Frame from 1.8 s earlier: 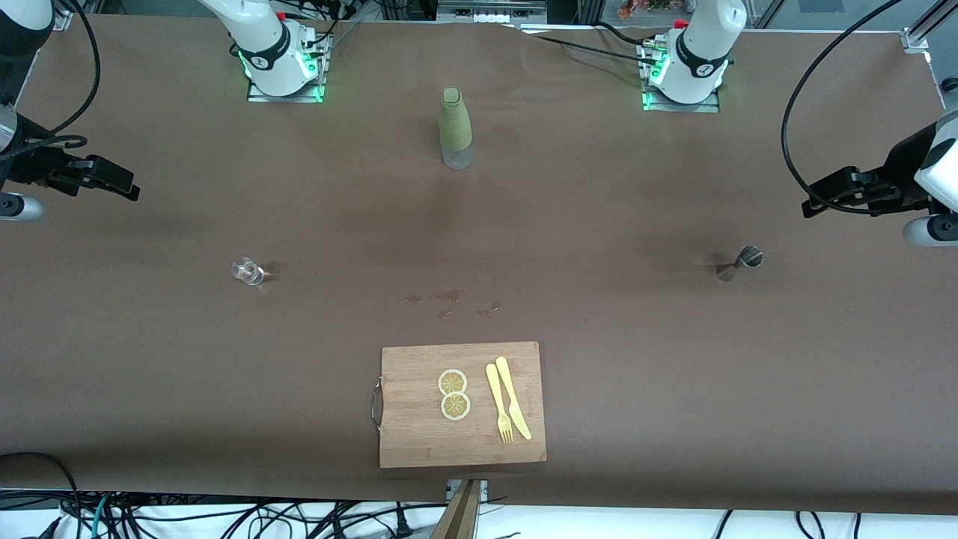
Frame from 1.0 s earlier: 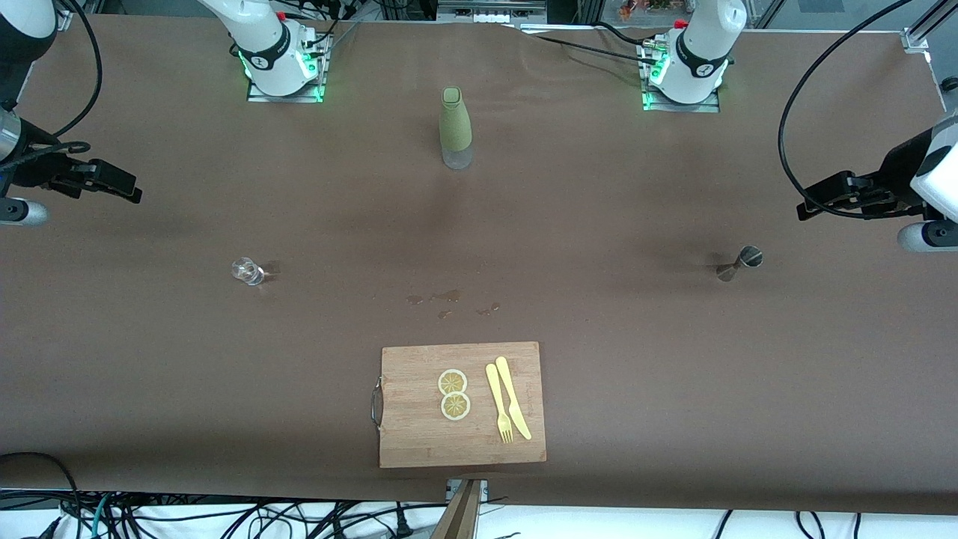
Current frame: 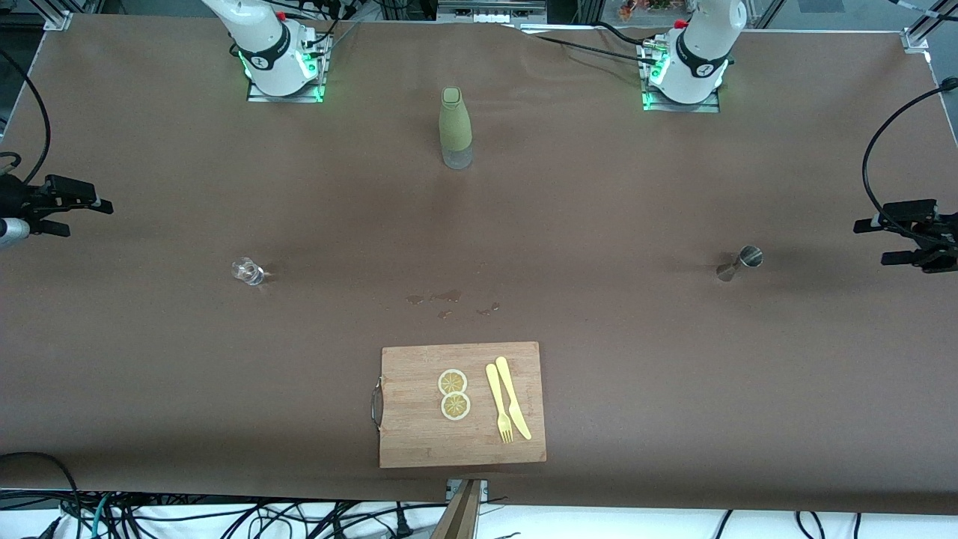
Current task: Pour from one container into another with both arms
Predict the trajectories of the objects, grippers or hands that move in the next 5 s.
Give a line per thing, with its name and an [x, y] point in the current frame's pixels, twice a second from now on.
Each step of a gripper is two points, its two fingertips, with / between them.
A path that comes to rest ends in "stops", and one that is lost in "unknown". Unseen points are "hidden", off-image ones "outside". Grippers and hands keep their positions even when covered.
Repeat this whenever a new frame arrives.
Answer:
small clear glass: [249, 273] [249, 273] [249, 273] [249, 273] [249, 273] [249, 273] [249, 273] [249, 271] [247, 267] [251, 266] [288, 277]
steel jigger: [739, 264] [739, 264] [739, 264] [739, 264] [739, 264] [739, 264] [739, 264] [739, 263] [739, 262] [730, 265] [679, 277]
robot's left gripper: [855, 228]/[881, 257] [840, 224]/[841, 262] [806, 234]/[805, 275] [776, 248]/[780, 287] [755, 249]/[759, 287] [738, 247]/[739, 285] [733, 247]/[734, 283] [731, 253]/[732, 276] [731, 260]/[731, 268] [724, 262]/[724, 270] [677, 278]/[676, 287]
robot's right gripper: [69, 230]/[109, 209] [95, 259]/[121, 226] [166, 297]/[178, 257] [201, 298]/[207, 258] [231, 294]/[236, 257] [249, 292]/[253, 255] [261, 291]/[264, 254] [267, 286]/[268, 254] [273, 269]/[274, 261] [268, 264]/[268, 258] [315, 273]/[314, 267]

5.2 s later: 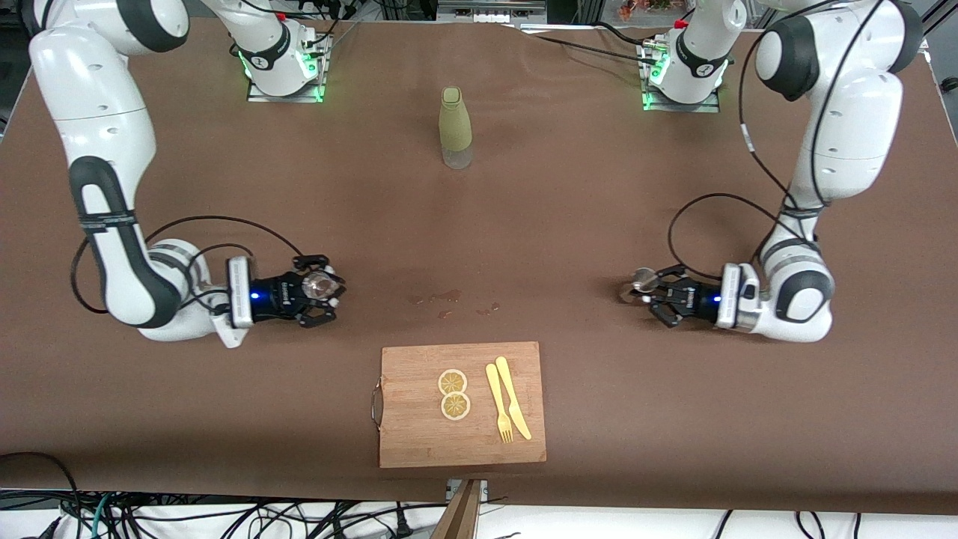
small clear glass: [319, 287] [387, 292] [420, 288] [451, 285] [461, 281] [459, 276] [462, 272] [461, 270] stops
steel jigger: [638, 286] [561, 287] [530, 286] [500, 285] [484, 285] stops
robot's left gripper: [630, 282]/[628, 292] [559, 284]/[557, 293] [514, 280]/[512, 289] [486, 276]/[484, 285] [483, 280]/[481, 289] stops
robot's right gripper: [354, 287]/[353, 280] [416, 295]/[415, 287] [465, 299]/[465, 292] [490, 296]/[491, 288] [481, 291]/[481, 284] [481, 289]/[481, 282] [479, 284]/[479, 278] stops

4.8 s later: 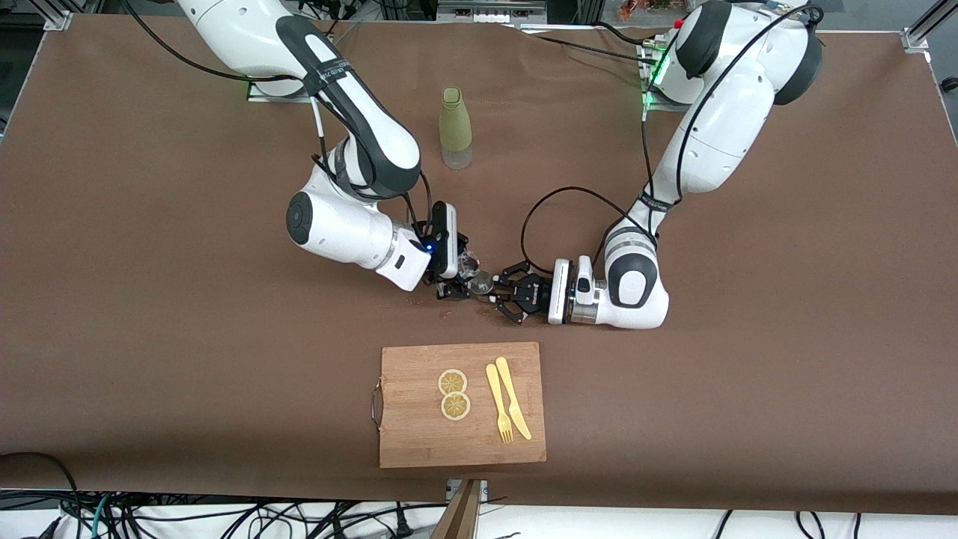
small clear glass: [467, 264] [452, 266] [436, 268] [398, 273] [305, 284] [250, 276] [244, 271] [258, 266] stops
steel jigger: [481, 287] [489, 294] [498, 301] [524, 309] [595, 318] [682, 297] [718, 283] [733, 272] stops
robot's left gripper: [479, 283]/[477, 292] [479, 283]/[477, 292] [479, 284]/[478, 293] [520, 309]/[520, 319] [592, 314]/[592, 323] [687, 295]/[687, 304] [718, 278]/[718, 286] [729, 269]/[729, 277] [726, 267]/[726, 275] [733, 263]/[734, 279] [744, 257]/[746, 293]
robot's right gripper: [477, 278]/[476, 272] [478, 278]/[478, 272] [486, 274]/[486, 267] [428, 277]/[428, 270] [329, 290]/[328, 283] [269, 281]/[269, 275] [273, 272]/[273, 266] [285, 267]/[285, 262] [284, 273]/[284, 254] [252, 273]/[251, 237] [199, 267]/[195, 227]

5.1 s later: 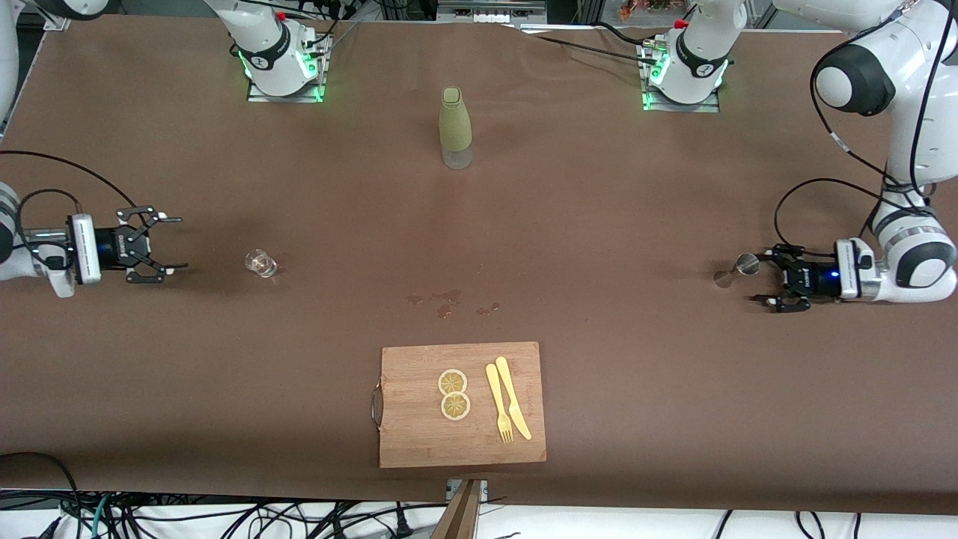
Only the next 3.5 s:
robot's left gripper: [753, 260]/[756, 297] [815, 258]/[813, 299] [833, 237]/[839, 274] [819, 211]/[848, 244] [835, 225]/[885, 259] [796, 188]/[862, 196] [790, 173]/[854, 174] [805, 177]/[865, 176]
robot's right gripper: [186, 262]/[181, 220] [144, 245]/[142, 200] [99, 224]/[114, 179] [83, 192]/[128, 166] [72, 189]/[128, 191] [53, 192]/[112, 196] [61, 187]/[120, 190] [64, 187]/[124, 190]

